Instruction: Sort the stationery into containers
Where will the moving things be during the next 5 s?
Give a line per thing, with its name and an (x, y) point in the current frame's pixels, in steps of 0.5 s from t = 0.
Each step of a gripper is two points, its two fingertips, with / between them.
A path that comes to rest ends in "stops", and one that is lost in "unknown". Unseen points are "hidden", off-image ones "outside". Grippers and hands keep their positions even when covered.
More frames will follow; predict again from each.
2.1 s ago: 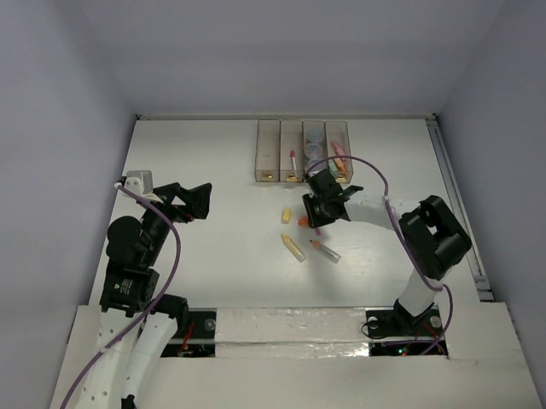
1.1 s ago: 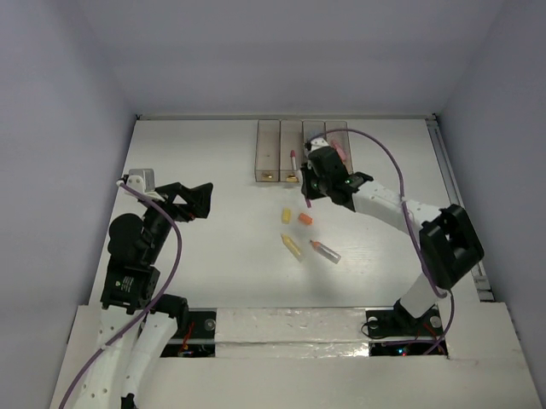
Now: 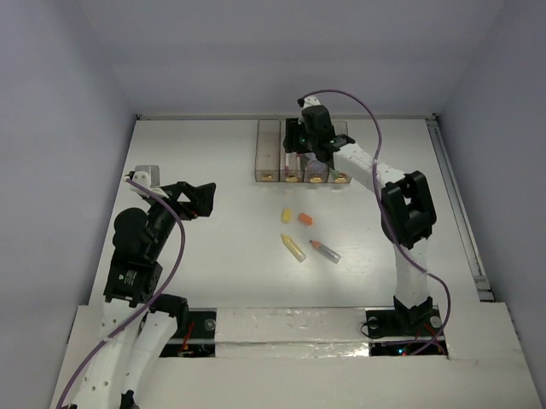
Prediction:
orange-tipped grey highlighter: (325, 251) (325, 251) (325, 251) (325, 251) (325, 250) (291, 213) (259, 185) (249, 193) (245, 201) (242, 204) (240, 205)
robot's left gripper: (185, 183)/(214, 183) (187, 183)/(215, 184) (188, 183)/(217, 185) (189, 183)/(217, 185) (193, 184)/(220, 187) (212, 187)/(234, 195) (230, 203)/(246, 211) (238, 201)/(250, 208) (244, 204)/(250, 207) stops
robot's right gripper: (285, 143)/(299, 142) (309, 196)/(321, 194) (323, 235)/(339, 230) (313, 252)/(329, 243) (317, 247)/(322, 244) (292, 202)/(298, 200) (254, 176)/(256, 175) (246, 185)/(246, 185) (240, 195)/(239, 196) stops

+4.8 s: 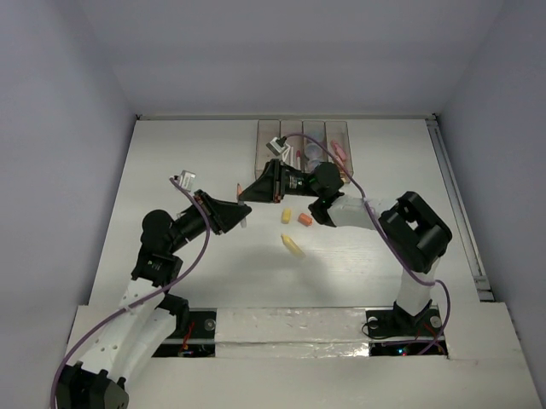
orange-tipped grey highlighter: (241, 205) (238, 205) (235, 205) (232, 204) (232, 205) (232, 205) (239, 205) (249, 205) stops
orange highlighter cap: (305, 219) (305, 219) (305, 219) (305, 219) (306, 219) (309, 219) (287, 175) (266, 161) (261, 162) (255, 170) (252, 175)
robot's left gripper: (247, 205)/(250, 207) (243, 210)/(246, 211) (238, 204)/(242, 205) (235, 206)/(240, 207) (235, 206)/(239, 207) (235, 206)/(240, 207) (243, 205)/(247, 207) (256, 206)/(258, 208) stops
robot's right gripper: (238, 196)/(237, 196) (249, 191)/(247, 192) (282, 185)/(282, 185) (301, 219)/(315, 213) (299, 221)/(311, 214) (304, 217)/(309, 214) (285, 174)/(290, 172) (261, 151)/(262, 150) (260, 153)/(259, 153) (253, 162)/(252, 161) (249, 167)/(248, 167)

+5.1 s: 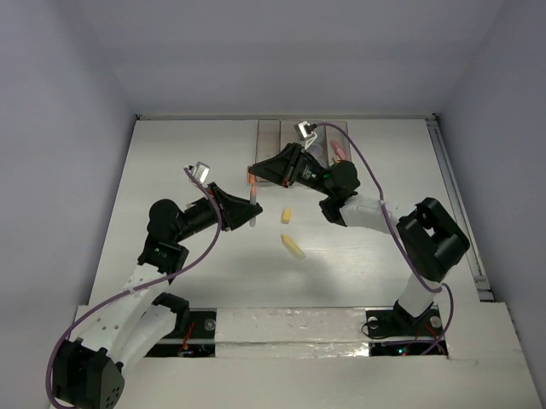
orange-tipped grey highlighter: (253, 204) (252, 203) (251, 202) (251, 202) (251, 204) (251, 205) (248, 205) (247, 203) (247, 204) (243, 215) (254, 159)
orange highlighter cap: (252, 176) (252, 176) (249, 181) (249, 182) (250, 184) (252, 186) (251, 186) (249, 184) (249, 185) (242, 197) (256, 140)
robot's left gripper: (259, 204)/(261, 206) (258, 203)/(260, 205) (257, 202)/(259, 204) (257, 203)/(259, 204) (256, 203)/(258, 205) (257, 204)/(259, 206) (253, 204)/(255, 205) (253, 202)/(255, 202) (253, 200)/(255, 201) (237, 186)/(251, 197) (216, 188)/(239, 193)
robot's right gripper: (249, 167)/(247, 167) (249, 168)/(247, 167) (247, 173)/(245, 172) (246, 178)/(245, 177) (246, 180)/(245, 179) (248, 182)/(247, 181) (249, 184)/(248, 182) (246, 183)/(247, 180) (248, 181)/(249, 179) (239, 192)/(240, 190) (254, 133)/(257, 133)

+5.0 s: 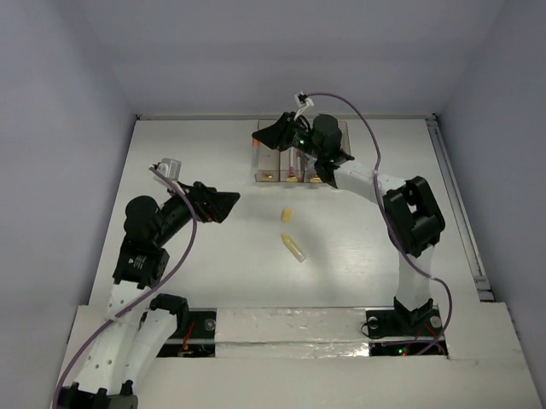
orange-tipped grey highlighter: (254, 159) (269, 156) (260, 161) stops
orange highlighter cap: (256, 140) (270, 141) (261, 148) stops
robot's left gripper: (216, 188)/(239, 193) (223, 200)/(243, 203) (239, 213)/(252, 214) (272, 242)/(284, 243) (285, 245)/(301, 246) (286, 240)/(302, 242) (291, 238)/(304, 240) (288, 242)/(305, 246) (290, 246)/(302, 249) stops
robot's right gripper: (254, 133)/(257, 133) (265, 136)/(269, 136) (265, 141)/(278, 141) (292, 169)/(306, 167) (318, 186)/(332, 184) (320, 196)/(333, 193) (321, 197)/(333, 194) (321, 197)/(333, 194) (322, 198)/(334, 195) (325, 194)/(337, 191) (327, 192)/(340, 189)

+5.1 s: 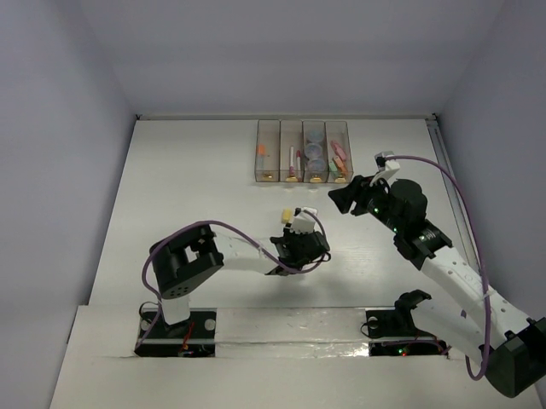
yellow highlighter: hidden hidden (268, 231) (261, 218) (259, 221) stops
robot's left gripper: (293, 246)/(300, 248) (284, 251)/(289, 253) (261, 224)/(266, 224) (258, 216)/(263, 217) stops
robot's right gripper: (328, 192)/(341, 189) (327, 193)/(339, 191) (295, 212)/(313, 209) (281, 212)/(297, 210) (285, 216)/(286, 216) (274, 217)/(274, 217) (287, 218)/(287, 218) (295, 217)/(295, 217) (296, 210)/(296, 210) (285, 206)/(304, 201) (277, 216)/(294, 212)

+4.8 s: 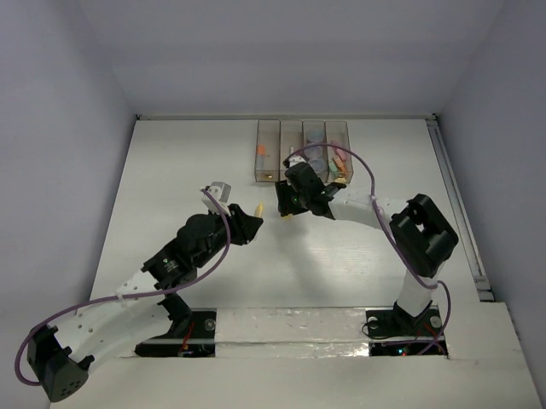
yellow highlighter: (258, 221) (258, 221) (258, 220) (258, 219) (258, 219) (257, 219) (256, 219) (261, 213) (270, 204) (277, 202) (279, 202)
yellow highlighter cap: (288, 214) (288, 214) (287, 214) (287, 212) (287, 211) (287, 212) (289, 214) (281, 175) (282, 164) stops
robot's left gripper: (255, 217)/(260, 218) (255, 217)/(260, 218) (255, 217)/(259, 217) (255, 216)/(259, 217) (255, 216)/(259, 217) (254, 216)/(259, 217) (253, 216)/(257, 217) (258, 210)/(262, 211) (271, 200)/(274, 201) (276, 199)/(278, 201) (279, 198)/(281, 200)
robot's right gripper: (280, 208)/(295, 204) (277, 219)/(295, 215) (275, 217)/(293, 213) (274, 213)/(289, 209) (280, 211)/(292, 208) (280, 210)/(291, 206) (283, 208)/(289, 206) (272, 166)/(277, 165) (277, 157)/(278, 156) stops

